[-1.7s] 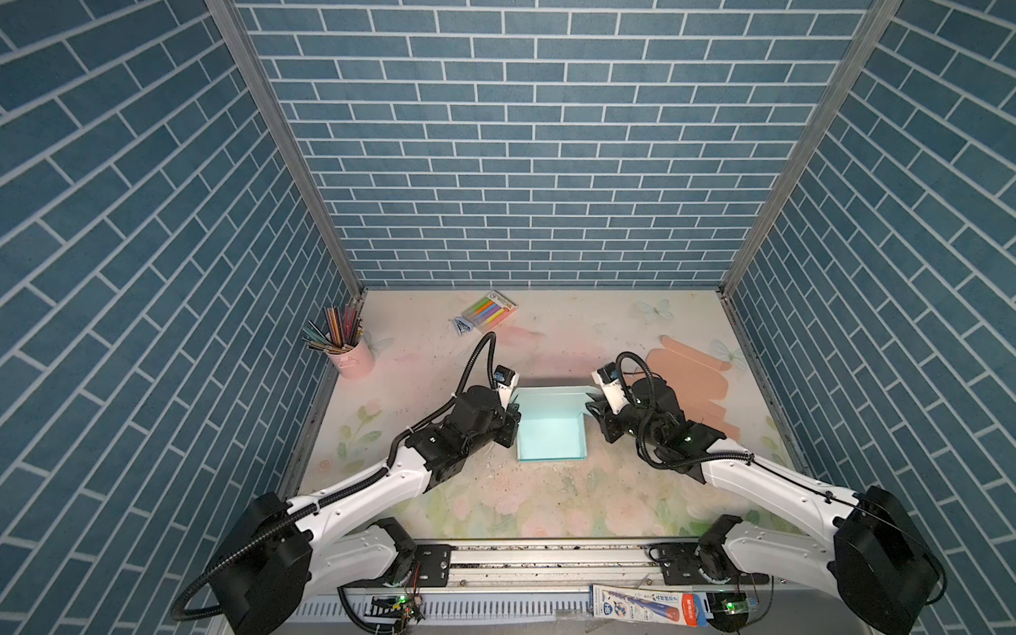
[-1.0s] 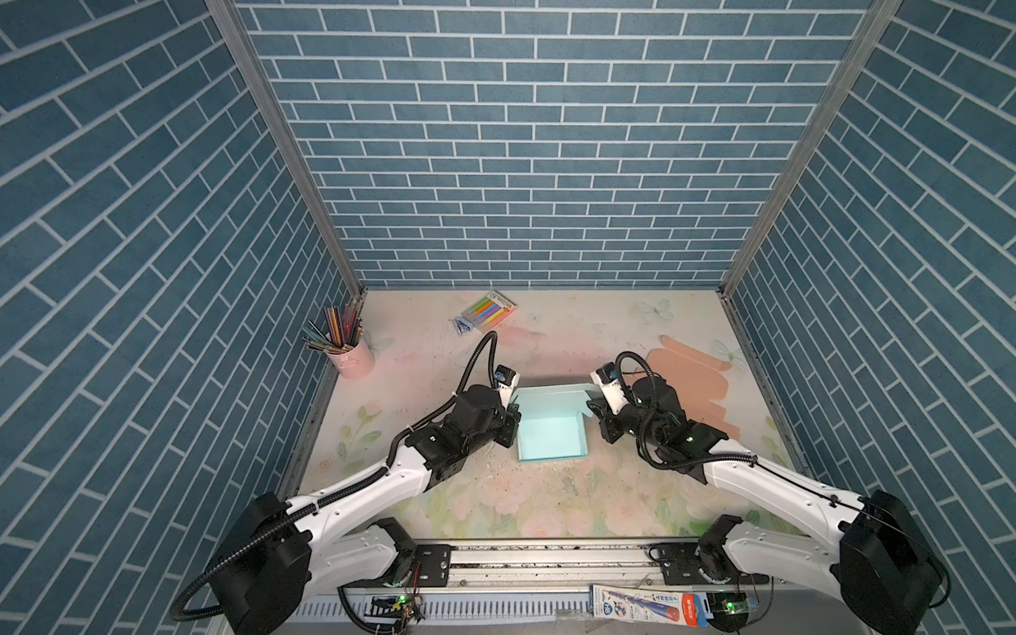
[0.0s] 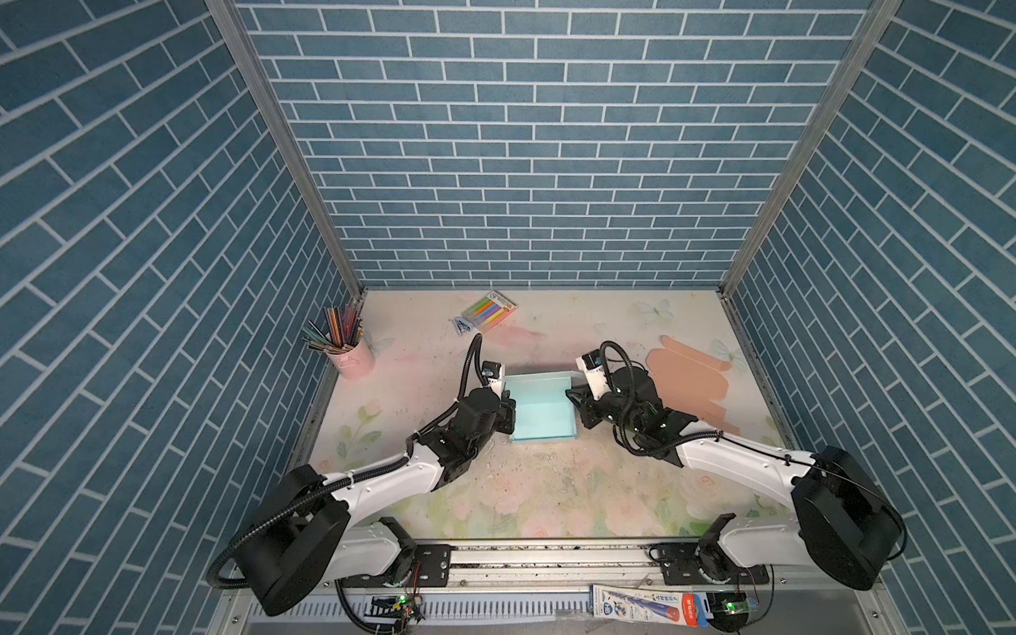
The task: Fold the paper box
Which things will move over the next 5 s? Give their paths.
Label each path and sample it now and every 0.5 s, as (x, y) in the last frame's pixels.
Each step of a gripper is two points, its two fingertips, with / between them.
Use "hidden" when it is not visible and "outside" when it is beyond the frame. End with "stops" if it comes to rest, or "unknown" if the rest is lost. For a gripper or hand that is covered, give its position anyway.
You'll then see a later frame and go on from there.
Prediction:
light blue paper box: (543, 406) (541, 414) (540, 421) (538, 427) (540, 427) (542, 429) (546, 431) (549, 433) stops
robot's left gripper: (509, 393)/(510, 393) (508, 399)/(509, 399) (509, 409)/(510, 410) (508, 418)/(509, 418) (510, 419)/(511, 419) (510, 424)/(512, 424) (515, 434)/(516, 434) (517, 436)/(518, 436) (522, 434)/(525, 435) (514, 442)/(547, 454) (515, 435)/(547, 453)
robot's right gripper: (565, 393)/(570, 390) (565, 402)/(569, 399) (568, 418)/(571, 415) (566, 419)/(570, 416) (565, 418)/(569, 415) (565, 421)/(568, 418) (571, 440)/(578, 435) (581, 442)/(596, 428) (571, 407)/(587, 393) (563, 424)/(578, 413) (563, 431)/(577, 420)

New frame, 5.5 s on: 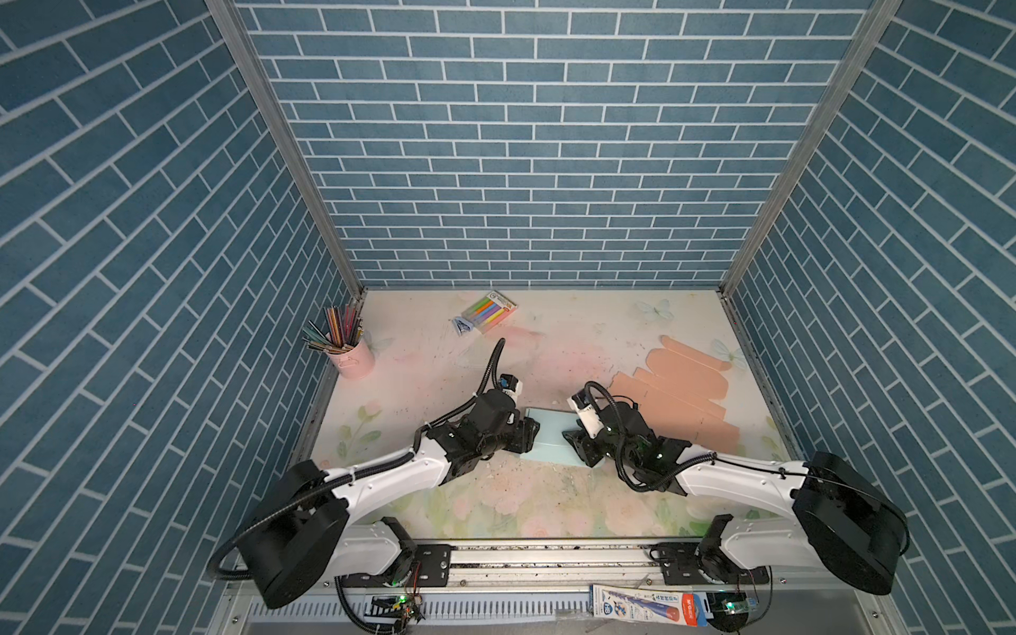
robot's left gripper: (515, 421)/(538, 426) (522, 427)/(540, 430) (524, 429)/(538, 431) (523, 430)/(535, 432) (519, 429)/(528, 430) (512, 425)/(520, 426) (499, 426)/(517, 427) (497, 445)/(518, 447) (509, 453)/(529, 456) stops
robot's right gripper: (564, 434)/(578, 423) (567, 438)/(581, 427) (583, 426)/(602, 421) (578, 440)/(596, 437) (569, 436)/(585, 434) (560, 427)/(578, 425) (565, 419)/(591, 415) (562, 451)/(589, 443) (560, 456)/(586, 448) stops

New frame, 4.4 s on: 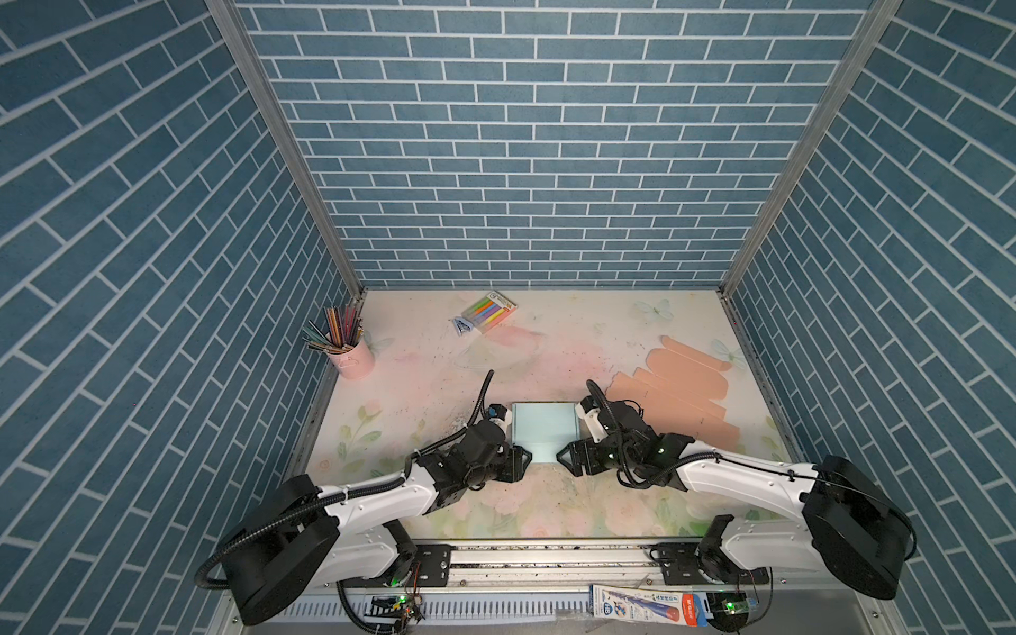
robot's left gripper: (512, 455)/(531, 457) (516, 458)/(533, 461) (516, 458)/(533, 460) (516, 457)/(532, 459) (515, 458)/(530, 460) (514, 456)/(528, 458) (503, 438)/(518, 439) (509, 425)/(523, 426) stops

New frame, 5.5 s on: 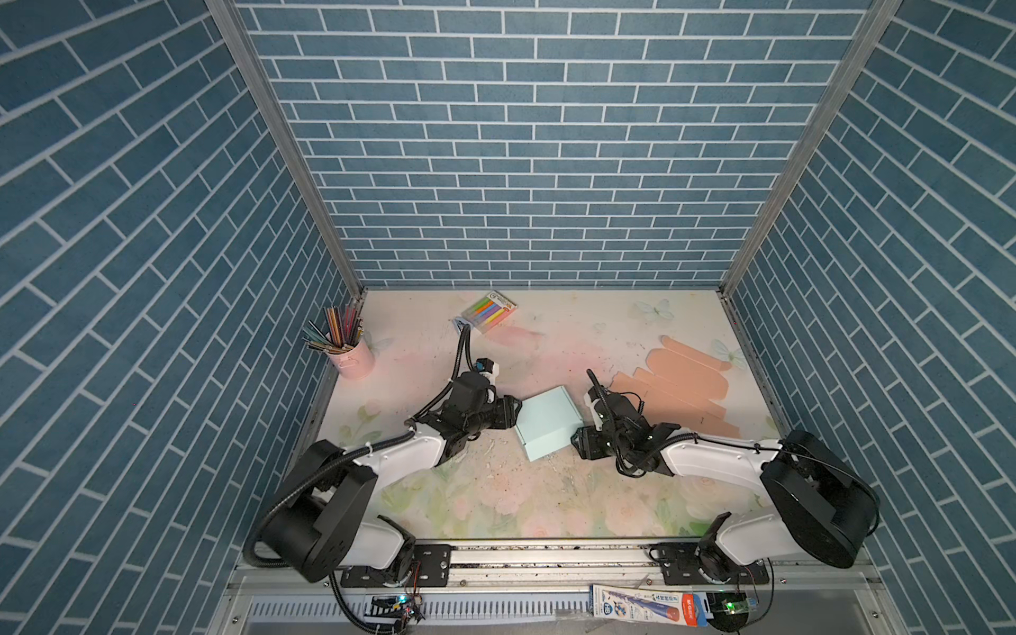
robot's left gripper: (500, 403)/(520, 404) (511, 404)/(531, 404) (522, 419)/(538, 420) (523, 429)/(538, 430) (521, 434)/(535, 434) (513, 442)/(533, 443) (512, 461)/(532, 463) (519, 462)/(537, 464) (521, 461)/(539, 463) (512, 456)/(530, 457) (512, 418)/(532, 417)
robot's right gripper: (573, 439)/(594, 436) (574, 438)/(595, 434) (573, 434)/(594, 431) (571, 433)/(591, 429) (567, 434)/(588, 429) (572, 449)/(592, 444) (566, 460)/(585, 453) (567, 458)/(587, 451) (567, 459)/(587, 452) (574, 458)/(595, 453) (581, 432)/(596, 429)

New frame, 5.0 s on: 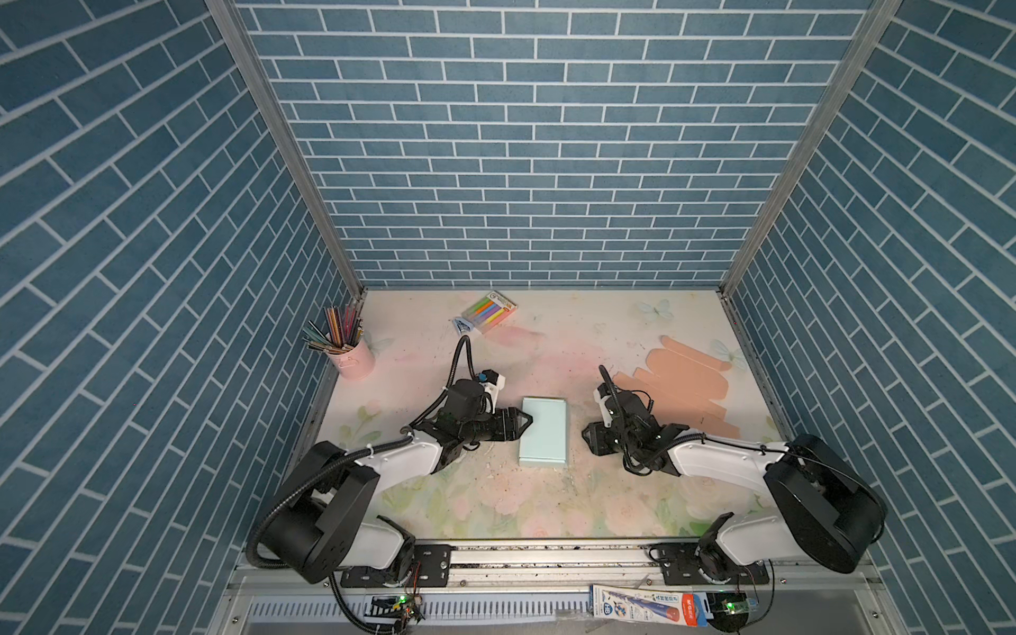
robot's left gripper: (511, 420)/(531, 420) (521, 412)/(537, 411) (525, 410)/(540, 409) (525, 413)/(540, 411) (522, 415)/(541, 412) (515, 436)/(538, 436) (524, 444)/(545, 444) (524, 442)/(543, 442) (513, 451)/(536, 451) (523, 461)/(545, 463) (531, 457)/(552, 459)
robot's right gripper: (582, 434)/(598, 432) (579, 421)/(584, 420) (572, 411)/(574, 411) (568, 412)/(569, 411) (568, 416)/(571, 415) (582, 436)/(585, 434) (570, 440)/(573, 439) (567, 436)/(570, 435) (577, 454)/(580, 453) stops

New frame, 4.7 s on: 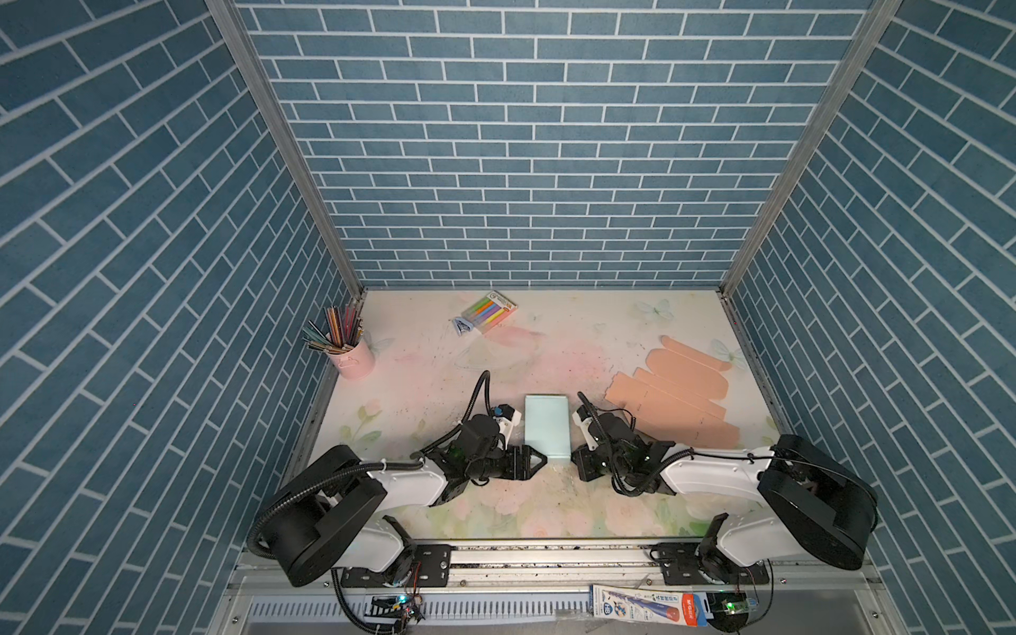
robot's left gripper: (526, 460)/(547, 462) (531, 457)/(552, 459) (517, 451)/(539, 452) (524, 410)/(545, 407) (530, 410)/(549, 406) (531, 410)/(549, 406) (524, 414)/(547, 410) (527, 436)/(550, 435) (531, 441)/(554, 440) (521, 443)/(547, 442) (517, 460)/(542, 461)
robot's right gripper: (570, 459)/(573, 458) (574, 455)/(577, 454) (591, 446)/(594, 446) (586, 416)/(588, 416) (576, 409)/(577, 409) (569, 407)/(571, 407) (579, 423)/(581, 423) (580, 441)/(582, 440) (573, 444)/(575, 443) (577, 454)/(579, 453) (575, 468)/(578, 467)

